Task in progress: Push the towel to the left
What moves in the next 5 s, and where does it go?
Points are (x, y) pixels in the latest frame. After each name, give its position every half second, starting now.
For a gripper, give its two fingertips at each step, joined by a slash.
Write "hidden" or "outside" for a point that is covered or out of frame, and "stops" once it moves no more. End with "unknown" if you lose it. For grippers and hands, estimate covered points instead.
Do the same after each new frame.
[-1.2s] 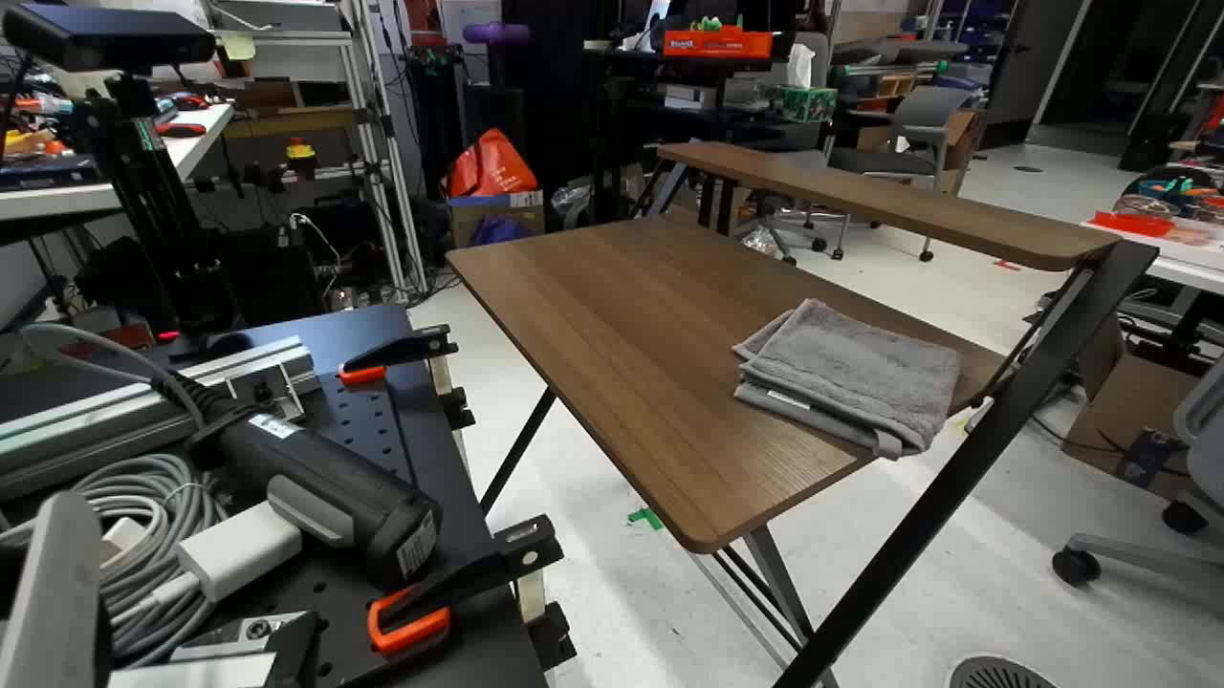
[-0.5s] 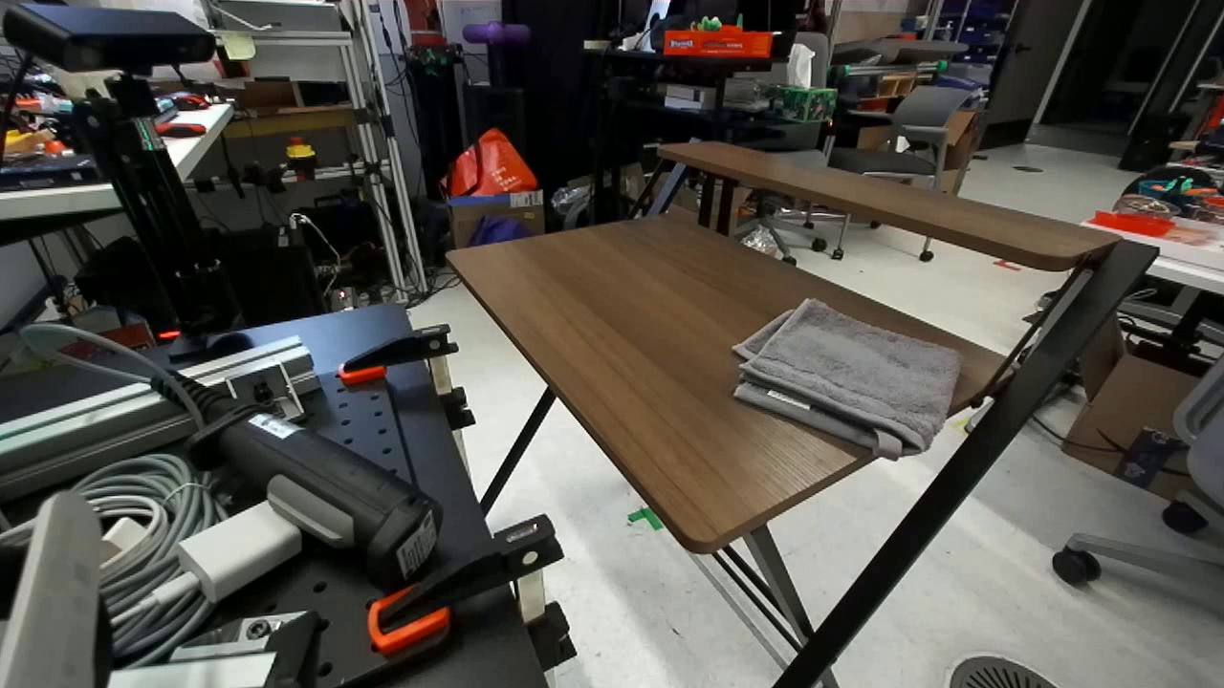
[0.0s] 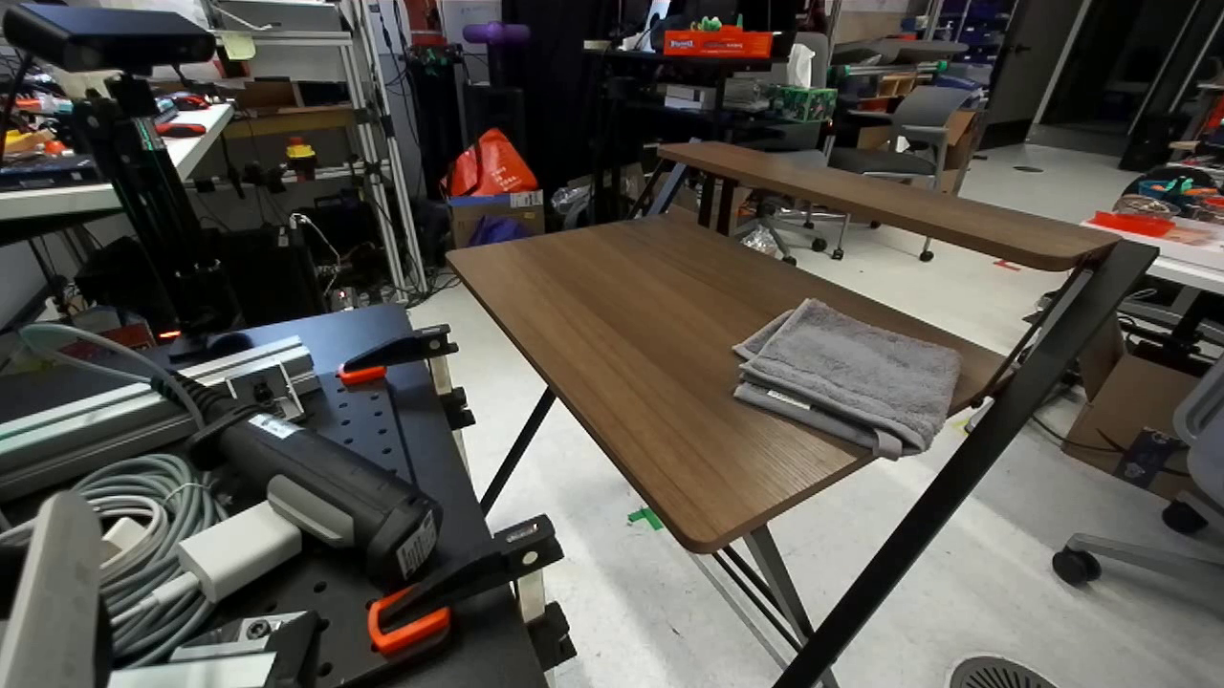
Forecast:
gripper: outside outside outside outside outside outside outside outside outside outside/(711, 6) (879, 230)/(763, 213)

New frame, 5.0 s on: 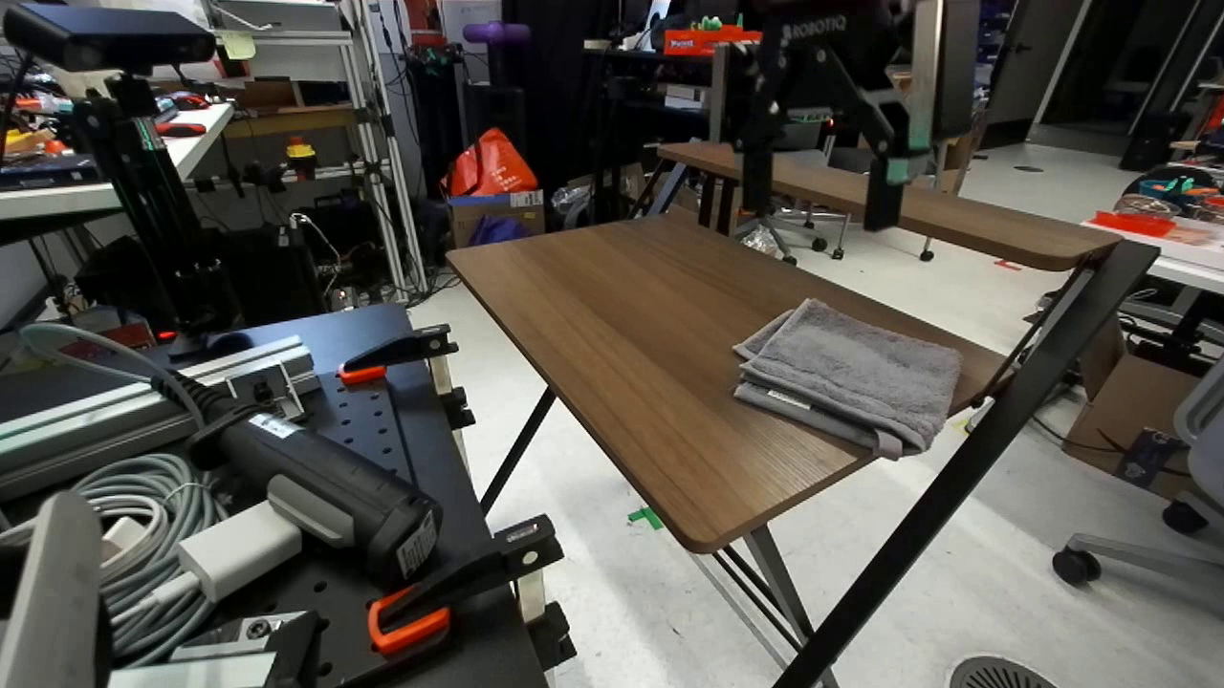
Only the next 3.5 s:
folded gray towel: (851, 375) (851, 375) (851, 375) (851, 375) (806, 345) (748, 308) (710, 283) (712, 281)
gripper: (879, 230)/(763, 213) (946, 336)/(836, 297) (942, 377)/(849, 330) (899, 410)/(822, 363) (854, 398)/(788, 359) (760, 354)/(707, 325) (728, 324)/(679, 300) (749, 245)/(696, 229)

